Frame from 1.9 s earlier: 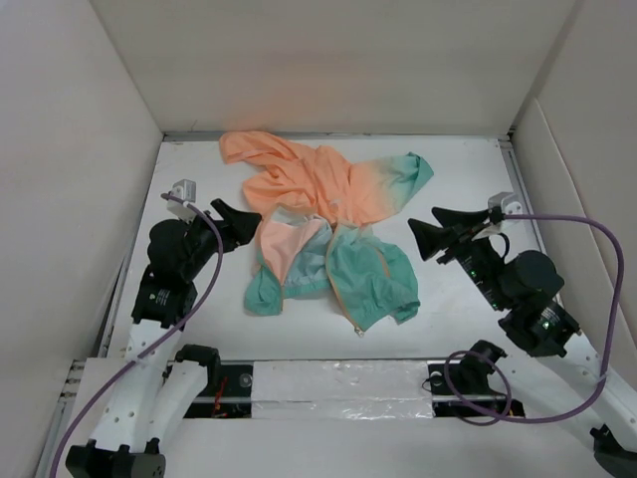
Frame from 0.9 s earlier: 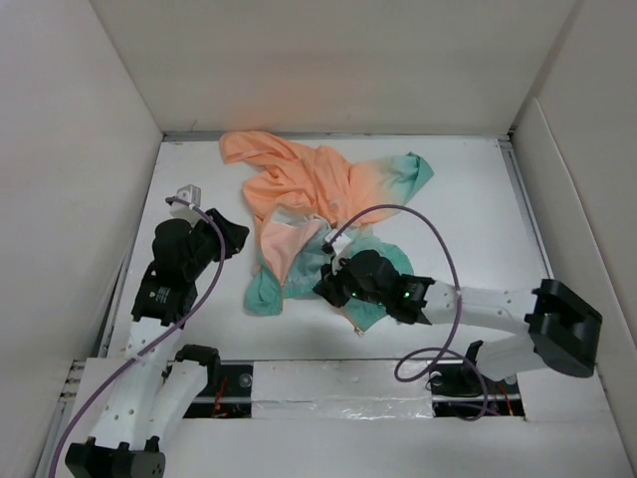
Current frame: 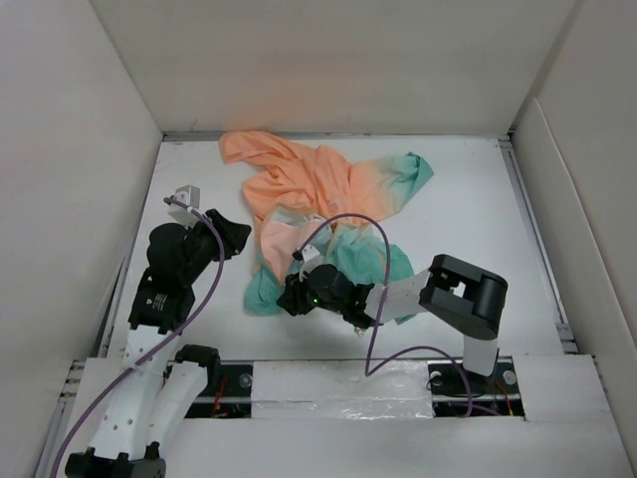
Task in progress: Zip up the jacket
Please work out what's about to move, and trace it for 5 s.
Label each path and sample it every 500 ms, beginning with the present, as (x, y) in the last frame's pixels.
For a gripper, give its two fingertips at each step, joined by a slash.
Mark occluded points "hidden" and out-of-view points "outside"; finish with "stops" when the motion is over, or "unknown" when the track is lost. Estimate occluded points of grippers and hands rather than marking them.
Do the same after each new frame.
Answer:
robot's left gripper: (239, 228)/(249, 226) (240, 228)/(250, 226) (246, 227)/(255, 226) (269, 212)/(277, 212) (308, 233)/(318, 240) (306, 241)/(321, 249) (313, 248)/(325, 255) (321, 252)/(325, 255) (319, 252)/(321, 253) (307, 243)/(309, 243) (304, 243)/(307, 243)
robot's right gripper: (277, 301)/(285, 296) (276, 306)/(282, 302) (283, 299)/(283, 299) (305, 243)/(305, 243) (330, 238)/(330, 238) (328, 245)/(328, 245) (326, 247)/(326, 247) (325, 248)/(325, 248) (325, 247)/(325, 248) (345, 228)/(345, 228) (374, 326)/(375, 326)

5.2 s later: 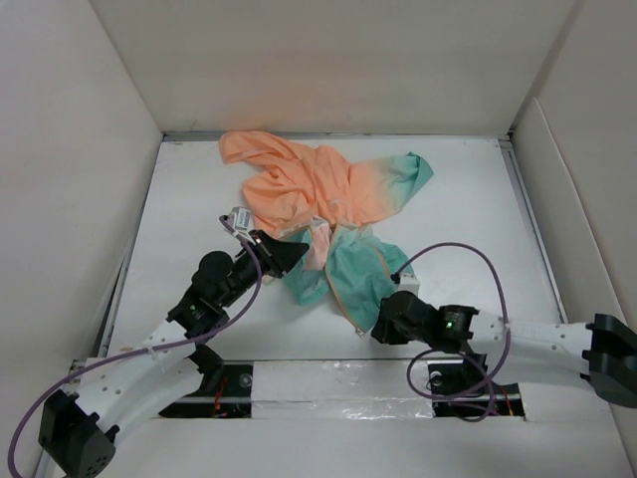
robot's right gripper: (372, 333)/(379, 333) (358, 321)/(370, 321) (355, 326)/(360, 326) (352, 324)/(370, 324) (360, 322)/(365, 323) (362, 329)/(365, 329) (356, 319)/(356, 319) (360, 239)/(360, 239) (352, 227)/(352, 227) (333, 235)/(333, 235) (344, 232)/(344, 232)

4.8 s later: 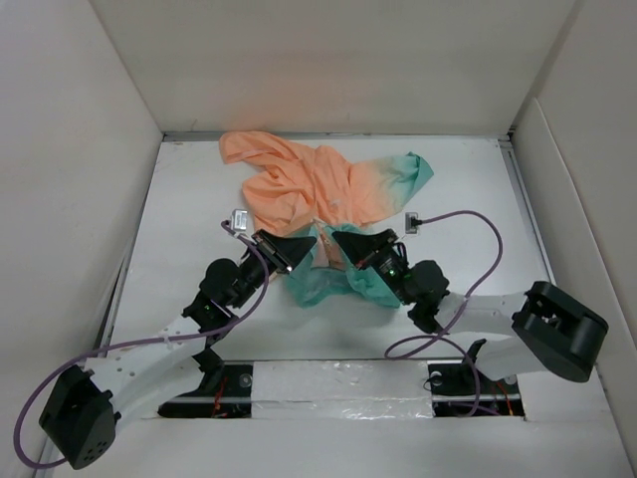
robot's left gripper: (312, 236)/(314, 236) (287, 236)/(289, 236) (290, 241)/(292, 241) (291, 242)/(293, 241) (293, 243)/(295, 242) (294, 243)/(296, 243) (295, 245)/(297, 244) (297, 246)/(299, 245) (296, 246)/(299, 246) (297, 224)/(299, 223) (303, 225)/(305, 225)
robot's right gripper: (335, 230)/(335, 230) (332, 289)/(332, 289) (338, 326)/(345, 325) (342, 334)/(350, 333) (332, 341)/(341, 340) (327, 342)/(336, 341) (323, 336)/(330, 336) (323, 332)/(326, 332) (330, 320)/(330, 320) (335, 225)/(335, 225) (329, 220)/(329, 220)

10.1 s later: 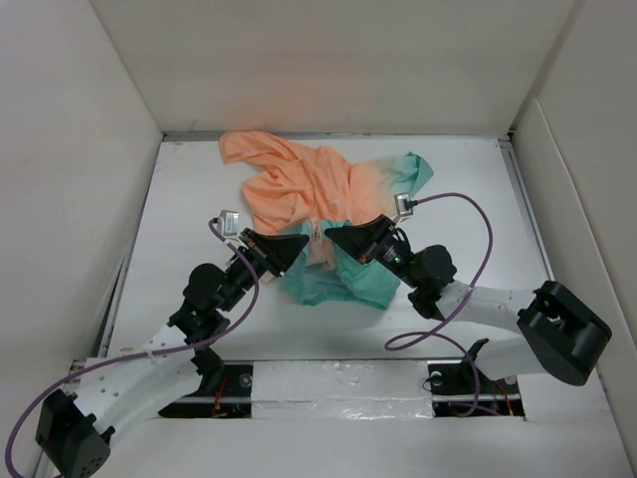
robot's left gripper: (305, 234)/(307, 234) (304, 234)/(305, 234) (304, 234)/(306, 235) (305, 234)/(307, 235) (305, 235)/(307, 236) (307, 236)/(309, 237) (309, 240)/(310, 242) (311, 246)/(313, 247) stops
robot's right gripper: (326, 229)/(326, 229) (325, 229)/(325, 229) (324, 230)/(324, 230) (325, 229)/(325, 229) (325, 226)/(325, 226) (322, 223)/(322, 223) (319, 228)/(319, 228) (323, 225)/(323, 225) (316, 219)/(316, 219) (308, 216)/(308, 216) (305, 216)/(305, 216)

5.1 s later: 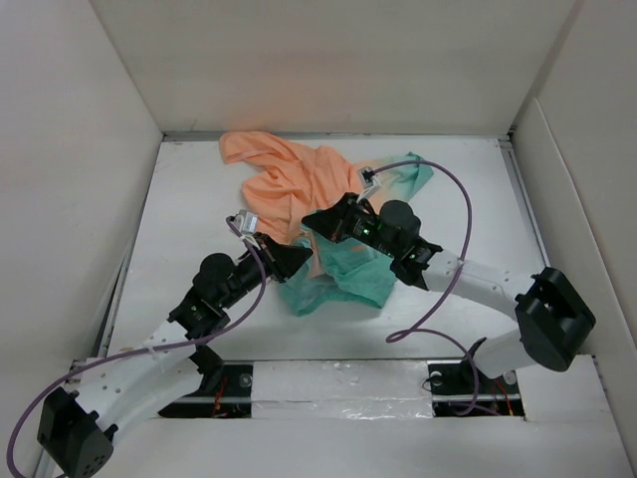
robot's left gripper: (310, 250)/(313, 251) (317, 270)/(319, 271) (315, 282)/(317, 284) (313, 294)/(315, 295) stops
robot's right gripper: (305, 216)/(305, 216) (321, 228)/(332, 228) (350, 290)/(362, 278) (337, 274)/(339, 269) (325, 276)/(330, 263) (323, 300)/(327, 285) (319, 295)/(323, 282) (317, 293)/(320, 281) (320, 288)/(322, 281) (322, 282)/(322, 282) (321, 275)/(321, 275)

